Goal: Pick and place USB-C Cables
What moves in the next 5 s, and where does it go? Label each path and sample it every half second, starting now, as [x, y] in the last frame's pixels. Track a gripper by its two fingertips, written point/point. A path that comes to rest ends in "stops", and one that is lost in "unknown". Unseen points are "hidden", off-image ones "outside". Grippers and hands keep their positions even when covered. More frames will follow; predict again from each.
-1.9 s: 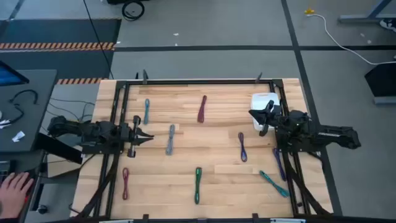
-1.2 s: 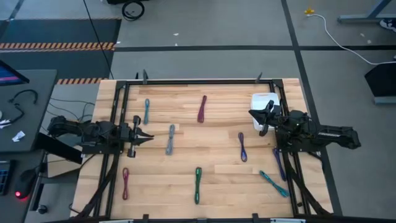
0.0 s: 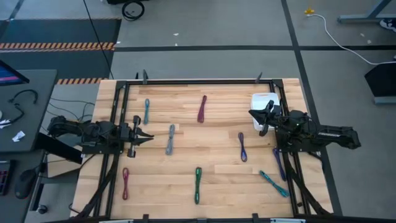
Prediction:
dark purple coiled cable: [243, 147] [243, 147] [243, 147] [243, 147] [243, 147] [249, 134] [258, 118] [263, 109] [263, 113] stops
robot's left gripper: [153, 137]/[153, 138] [153, 137]/[153, 138] [153, 136]/[152, 137] [153, 136]/[152, 137] [152, 135]/[152, 137] [152, 135]/[152, 136] [152, 132]/[152, 133] stops
robot's right gripper: [249, 111]/[249, 110] [257, 107]/[256, 107] [236, 128]/[236, 128] [238, 146]/[243, 142] [238, 147]/[245, 144] [240, 146]/[241, 145] [250, 103]/[251, 103] [262, 109]/[263, 109] [261, 114]/[261, 114] [260, 116]/[262, 115] [259, 101]/[264, 100]

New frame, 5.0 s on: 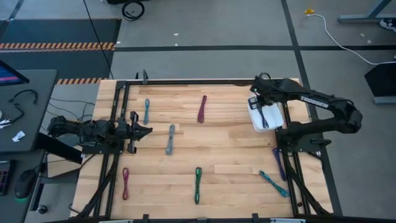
gray coiled cable: [170, 139] [170, 139] [170, 139] [170, 139] [171, 138] [174, 130] [199, 105] [239, 94] [261, 104] [268, 110] [270, 113]
robot's right gripper: [259, 101]/[264, 100] [192, 112]/[192, 108] [173, 143]/[169, 137] [171, 149]/[165, 143] [172, 145]/[171, 144] [170, 138]/[169, 138] [188, 116]/[188, 115] [235, 89]/[236, 88] [261, 98]/[262, 98] [266, 104]/[267, 104] [265, 107]/[266, 107]

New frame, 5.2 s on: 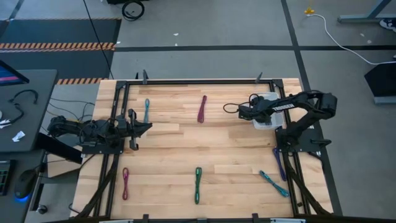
magenta coiled cable: [126, 183] [126, 183] [126, 183] [126, 183] [126, 183] [126, 183] [128, 182] [133, 179] [169, 158] [204, 146] [232, 149]
robot's left gripper: [152, 125]/[152, 125] [152, 125]/[152, 125] [152, 125]/[152, 125] [150, 121]/[150, 122] [151, 150]/[151, 150] [128, 175]/[133, 179] [122, 181]/[129, 184] [136, 176]/[137, 177] [172, 154]/[172, 155] [206, 146]/[206, 146] [235, 150]/[235, 151]
robot's right gripper: [265, 108]/[266, 108] [267, 105]/[273, 104] [247, 98]/[254, 94] [212, 132]/[213, 125] [208, 144]/[209, 137] [209, 151]/[209, 144] [209, 152]/[210, 145] [210, 153]/[210, 146] [214, 156]/[213, 148] [230, 154]/[230, 146] [239, 152]/[239, 144]

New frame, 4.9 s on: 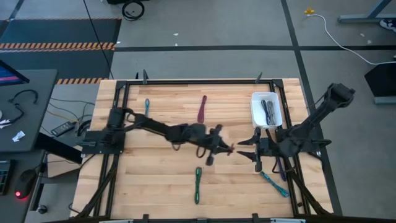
magenta coiled cable: [231, 149] [238, 146] [239, 143] [253, 120] [271, 92] [268, 98] [271, 93] [260, 95] [262, 98] [264, 105] [262, 109]
robot's left gripper: [232, 151]/[232, 151] [238, 147]/[238, 148] [238, 146]/[238, 148] [197, 135]/[198, 143] [175, 139]/[179, 144] [175, 138]/[179, 143] [175, 137]/[180, 142] [176, 136]/[180, 142] [178, 136]/[182, 142] [179, 140]/[183, 145] [180, 141]/[183, 147]
robot's right gripper: [237, 151]/[237, 143] [240, 150]/[240, 139] [235, 146]/[236, 143] [254, 120]/[254, 119] [274, 84]/[275, 84] [268, 94]/[269, 94] [268, 93]/[269, 92] [259, 95]/[259, 95] [263, 92]/[263, 92] [261, 101]/[261, 101] [258, 106]/[259, 106]

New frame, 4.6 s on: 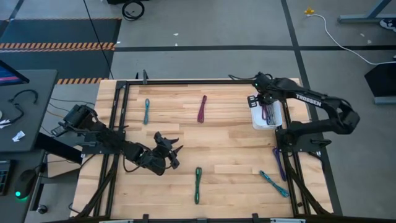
magenta coiled cable: [264, 107] [261, 109] [259, 112] stops
green coiled cable: [198, 185] [198, 185] [198, 185] [198, 185] [198, 185] [198, 185] [198, 185] [205, 178] [222, 160] [246, 132] [268, 105]
robot's left gripper: [179, 140]/[183, 145] [180, 141]/[184, 146] [181, 141]/[184, 147] [181, 141]/[184, 147] [173, 132]/[178, 137] [173, 133]/[177, 139] stops
robot's right gripper: [260, 102]/[261, 102] [256, 107]/[257, 107] [255, 109]/[259, 108] [248, 103]/[253, 100] [231, 142]/[232, 137] [204, 184]/[200, 177] [202, 188]/[192, 181] [198, 180]/[196, 178] [218, 169]/[218, 169] [244, 128]/[245, 127] [271, 106]/[272, 106]

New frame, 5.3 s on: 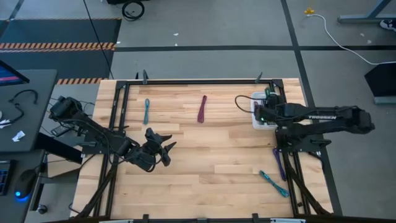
green coiled cable: [269, 103] [265, 107] [262, 110] stops
teal coiled cable: [274, 184] [274, 184] [274, 184] [274, 184] [274, 184] [274, 184] [273, 183] [259, 168] [263, 105] [261, 108] [262, 111]
robot's right gripper: [268, 105]/[269, 105] [263, 106]/[264, 106] [260, 107]/[265, 107] [248, 115]/[251, 114] [241, 161]/[241, 159] [271, 183]/[271, 182] [269, 186]/[272, 179] [253, 165]/[254, 164] [260, 102]/[261, 102] [258, 103]/[258, 103] [257, 106]/[258, 106]

